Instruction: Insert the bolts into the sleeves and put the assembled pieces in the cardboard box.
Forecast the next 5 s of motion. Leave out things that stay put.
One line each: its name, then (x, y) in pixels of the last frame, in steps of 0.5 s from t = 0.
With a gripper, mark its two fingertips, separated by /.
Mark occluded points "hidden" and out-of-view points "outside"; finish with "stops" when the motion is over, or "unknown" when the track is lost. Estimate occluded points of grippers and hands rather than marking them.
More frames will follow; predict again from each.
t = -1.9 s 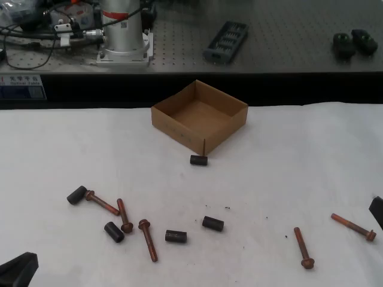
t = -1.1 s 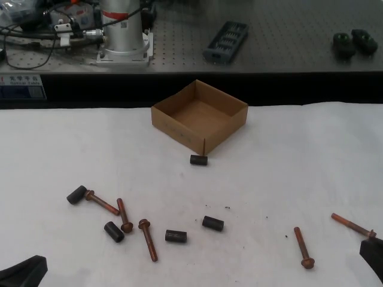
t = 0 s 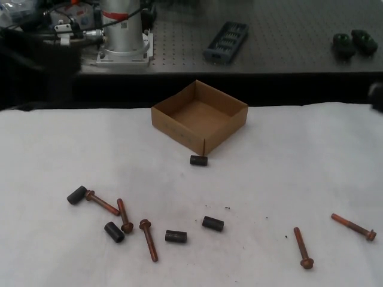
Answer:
rusty flange bolt: (102, 203) (102, 203) (102, 203) (102, 203) (102, 203) (102, 203) (104, 200) (105, 171) (107, 141) (99, 111) (41, 155)
rusty flange bolt: (124, 216) (124, 216) (124, 216) (124, 216) (124, 216) (124, 216) (125, 216) (128, 218) (131, 220) stops
left gripper: (67, 63)/(71, 81) (91, 127)/(72, 163) (92, 183)/(75, 187) (102, 186)/(80, 196) (111, 189)/(86, 204) (108, 186)/(83, 203) (114, 189)/(91, 206) (112, 159)/(98, 172) (110, 129)/(105, 137) (102, 96)/(104, 102) (44, 133)/(50, 145)
right gripper: (377, 90)/(372, 100) (336, 160)/(326, 173) (349, 161)/(344, 171) (343, 153)/(338, 170) (337, 145)/(332, 170) (330, 145)/(321, 172) (332, 142)/(321, 170) (306, 158)/(295, 186) (280, 174)/(269, 202) (253, 189)/(244, 214) (240, 209)/(237, 228)

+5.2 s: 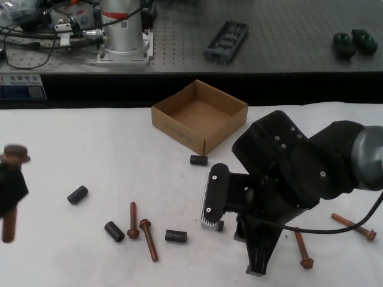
rusty flange bolt: (13, 193) (70, 251) (75, 255) (75, 254) (53, 215) (25, 182) (71, 201) (110, 216) (140, 224) (167, 199) (191, 151)
black cylindrical sleeve: (213, 224) (213, 224) (213, 224) (215, 223) (186, 179) (204, 204) (192, 240) (184, 265) (182, 274) (188, 252) (200, 210)
left gripper: (16, 170)/(23, 184) (67, 228)/(78, 242) (72, 233)/(83, 248) (72, 231)/(83, 247) (48, 195)/(61, 209) (22, 169)/(35, 182) (64, 184)/(79, 202) (102, 197)/(118, 218) (133, 208)/(148, 228) (161, 182)/(175, 201) (186, 133)/(198, 151)
right gripper: (241, 220)/(238, 238) (214, 206)/(214, 224) (212, 213)/(212, 231) (213, 219)/(212, 229) (188, 175)/(184, 187) (208, 197)/(197, 218) (195, 231)/(187, 255) (186, 255)/(180, 279) (183, 263)/(178, 285) (187, 243)/(184, 263) (197, 203)/(194, 222)

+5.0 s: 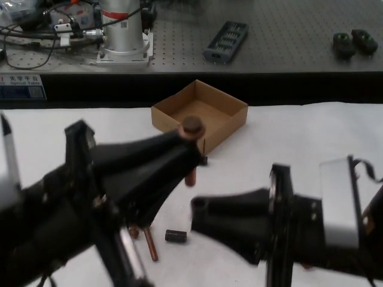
rusty flange bolt: (191, 151) (186, 140) (181, 132) (180, 135) (187, 145) (191, 149) (193, 152) (196, 155) (196, 151) (194, 139) (195, 141)
black cylindrical sleeve: (200, 210) (196, 198) (193, 190) (193, 187) (193, 185) (194, 183) (195, 182) (195, 182) (195, 182) (195, 187) (194, 186)
left gripper: (186, 133)/(198, 151) (182, 125)/(193, 137) (177, 118)/(187, 127) (177, 119)/(187, 129) (183, 129)/(193, 140) (186, 133)/(196, 144) (189, 137)/(199, 148) (191, 140)/(201, 151) (191, 135)/(201, 146) (189, 123)/(200, 135) (191, 124)/(201, 137)
right gripper: (197, 203)/(194, 222) (194, 192)/(191, 210) (191, 184)/(189, 201) (191, 181)/(188, 199) (191, 179)/(188, 197) (192, 177)/(189, 194) (193, 176)/(190, 194) (194, 176)/(191, 193) (194, 176)/(190, 193) (193, 181)/(190, 198) (193, 180)/(190, 199)

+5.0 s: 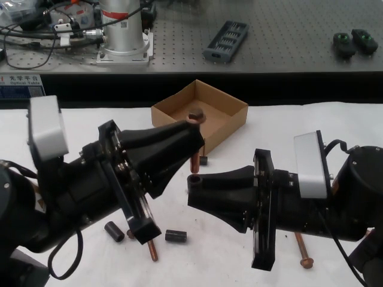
rusty flange bolt: (195, 141) (197, 149) (200, 155) (200, 157) (201, 159) (201, 169) (201, 179) (219, 167) (250, 141) (278, 110) (273, 88)
black cylindrical sleeve: (194, 186) (195, 182) (197, 181) (197, 179) (199, 179) (199, 178) (200, 178) (219, 161) (251, 133) (278, 103) (272, 81)
left gripper: (191, 124)/(201, 137) (194, 133)/(204, 145) (196, 141)/(206, 152) (197, 142)/(206, 154) (197, 143)/(207, 156) (194, 139)/(207, 159) (192, 135)/(208, 162) (169, 134)/(184, 158) (134, 136)/(145, 150) (98, 157)/(107, 164) (74, 199)/(82, 204)
right gripper: (193, 180)/(190, 199) (193, 177)/(190, 196) (195, 175)/(192, 194) (196, 174)/(193, 193) (197, 173)/(193, 192) (198, 173)/(194, 191) (198, 172)/(195, 190) (217, 155)/(213, 172) (247, 127)/(242, 141) (274, 97)/(268, 109) (267, 77)/(262, 86)

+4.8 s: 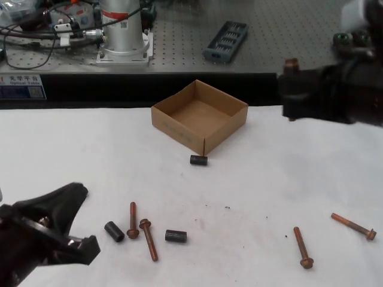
rusty flange bolt: (292, 90) (244, 85) (230, 81) (217, 97) (211, 105) (204, 116) (200, 121) stops
black cylindrical sleeve: (291, 83) (242, 80) (228, 75) (215, 92) (209, 100) (204, 115) (202, 121) stops
left gripper: (77, 185)/(84, 190) (70, 219)/(77, 225) (70, 218)/(77, 224) (70, 217)/(77, 223) (70, 217)/(77, 223) (70, 217)/(77, 223) (73, 211)/(83, 218) (77, 202)/(93, 209) (82, 193)/(103, 200) (105, 210)/(129, 210) (128, 231)/(156, 227)
right gripper: (287, 78)/(282, 88) (237, 75)/(233, 83) (224, 71)/(220, 78) (212, 88)/(210, 95) (207, 95)/(205, 103) (206, 91)/(201, 101) (210, 104)/(205, 116) (219, 129)/(213, 141) (228, 154)/(221, 166) (267, 203)/(261, 214) (302, 259)/(298, 268)

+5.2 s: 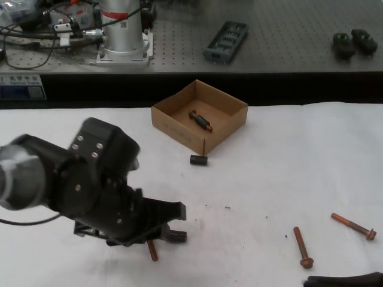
rusty flange bolt: (149, 240) (149, 240) (150, 240) (153, 241) (150, 235) (136, 206) (100, 210) (76, 226) (71, 222) (67, 224) (63, 225)
black cylindrical sleeve: hidden (114, 232) hidden (104, 237) (104, 237) (104, 237) hidden (104, 237) stops
left gripper: (133, 235)/(165, 232) (128, 230)/(156, 227) (127, 234)/(157, 231) (139, 233)/(158, 233) (148, 224)/(157, 226) (134, 193)/(143, 197) (99, 193)/(108, 200) (74, 207)/(85, 215) (69, 204)/(80, 212) (65, 205)/(76, 214) (60, 206)/(73, 215)
right gripper: (310, 279)/(305, 286) (311, 279)/(306, 286) (311, 279)/(306, 286) (311, 279)/(307, 286) (311, 279)/(306, 286) (300, 268)/(295, 276) (259, 215)/(254, 227) (208, 184)/(203, 198) (192, 199)/(191, 213) (186, 209)/(185, 223) (180, 219)/(179, 233)

